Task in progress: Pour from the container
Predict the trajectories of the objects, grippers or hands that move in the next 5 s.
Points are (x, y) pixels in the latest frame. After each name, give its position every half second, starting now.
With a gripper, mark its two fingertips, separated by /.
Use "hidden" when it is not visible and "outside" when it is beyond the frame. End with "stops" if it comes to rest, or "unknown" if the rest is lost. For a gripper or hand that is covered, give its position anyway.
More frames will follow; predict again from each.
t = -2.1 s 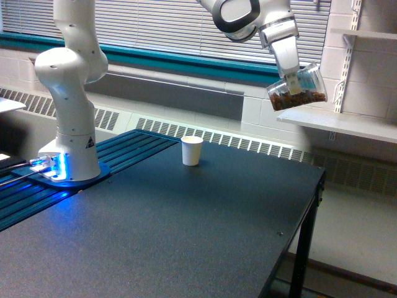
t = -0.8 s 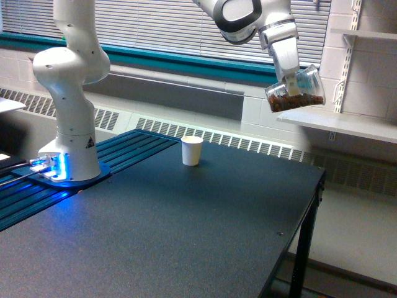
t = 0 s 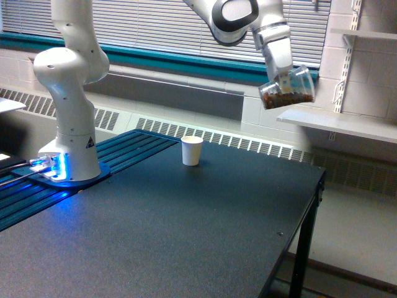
clear plastic container: (287, 89) (272, 92) (257, 95) (243, 98) (236, 99) (228, 99) (219, 101) (208, 105) (202, 107) (196, 109) (189, 112)
brown almonds: (285, 100) (270, 103) (255, 105) (241, 108) (235, 108) (227, 107) (218, 110) (206, 114) (200, 116) (194, 118) (187, 120)
gripper: (284, 98)/(284, 98) (264, 100)/(264, 100) (249, 102)/(248, 103) (242, 104)/(242, 105) (235, 105)/(235, 105) (228, 103)/(227, 104) (218, 106)/(217, 107) (207, 110)/(207, 110) (201, 113)/(200, 113) (196, 113)/(195, 113) (188, 115)/(187, 115)

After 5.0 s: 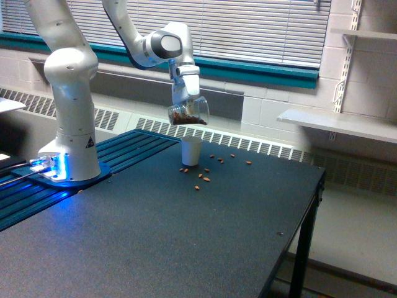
clear plastic container: (189, 112) (181, 113) (173, 114) (171, 114) (169, 117) (169, 121) (170, 124) (170, 125) (170, 127) stops
brown almonds: (187, 120) (179, 121) (170, 122) (168, 122) (167, 125) (168, 129) (169, 132) (169, 133) (170, 135) (171, 136) (173, 136)
gripper: (188, 115)/(187, 115) (179, 115)/(179, 115) (171, 117)/(171, 117) (170, 117)/(170, 117) (168, 120)/(168, 119) (170, 123)/(169, 123) (169, 127)/(169, 127) (169, 130)/(169, 129) (169, 130)/(169, 130) (171, 130)/(171, 130) (173, 130)/(172, 130)

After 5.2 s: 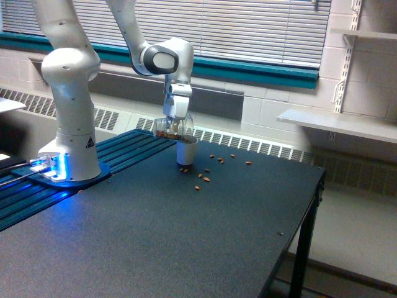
brown almonds: (174, 137) (176, 137) (180, 138) (183, 139) (183, 139) (183, 139) (182, 140) (182, 140) hidden hidden hidden
gripper: (173, 130)/(173, 130) (175, 130)/(174, 130) (176, 130)/(175, 130) (177, 130)/(176, 129) (178, 129)/(177, 129) (177, 129)/(176, 129) (174, 129)/(173, 129) (169, 129)/(168, 128) (167, 127)/(166, 127) stops

